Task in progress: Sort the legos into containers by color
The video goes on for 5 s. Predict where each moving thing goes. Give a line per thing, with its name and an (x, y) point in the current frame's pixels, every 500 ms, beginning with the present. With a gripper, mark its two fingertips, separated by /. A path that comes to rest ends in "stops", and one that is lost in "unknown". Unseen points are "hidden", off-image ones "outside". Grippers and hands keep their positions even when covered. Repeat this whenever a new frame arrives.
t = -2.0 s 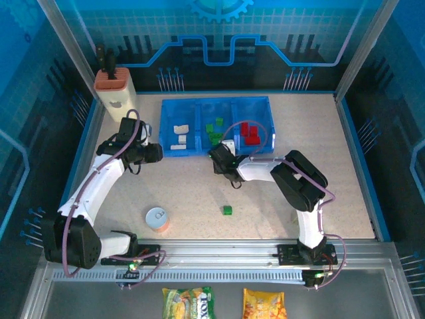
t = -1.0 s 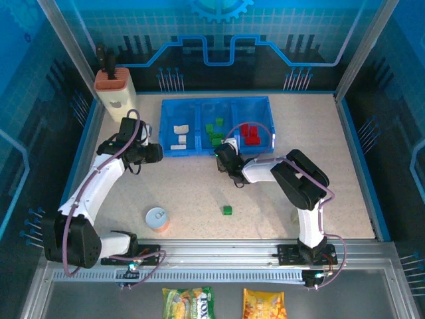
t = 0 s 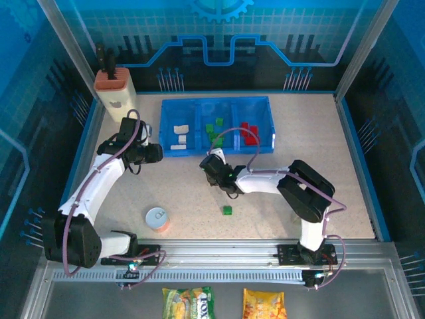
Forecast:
robot's right gripper: (213, 172)/(221, 170) (188, 157)/(197, 154) (171, 150)/(179, 147) (172, 147)/(180, 145) (170, 146)/(181, 143) (172, 139)/(184, 136) (196, 159)/(208, 157) (215, 187)/(228, 186) (220, 204)/(234, 203) (223, 212)/(235, 212) (223, 212)/(233, 212)

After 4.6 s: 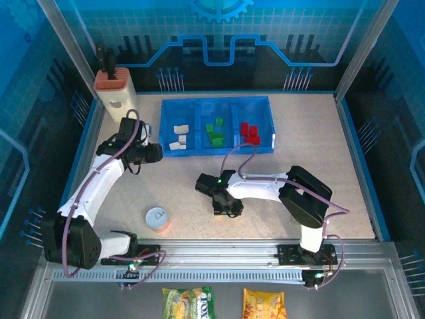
robot's left gripper: (147, 155)/(158, 153) (147, 155)/(158, 153) (147, 155)/(158, 153) (147, 155)/(158, 153) (147, 155)/(158, 153) (147, 155)/(158, 153) (147, 155)/(158, 153) (147, 155)/(158, 153) (144, 157)/(159, 154) (137, 159)/(160, 151) (127, 157)/(151, 150)
robot's right gripper: (223, 212)/(234, 212) (224, 212)/(233, 212) (223, 210)/(232, 210) (219, 177)/(227, 177) (215, 145)/(223, 145) (213, 130)/(220, 130) (215, 129)/(223, 129) (214, 128)/(225, 128) (224, 125)/(241, 123) (270, 141)/(293, 142) (289, 164)/(312, 165)

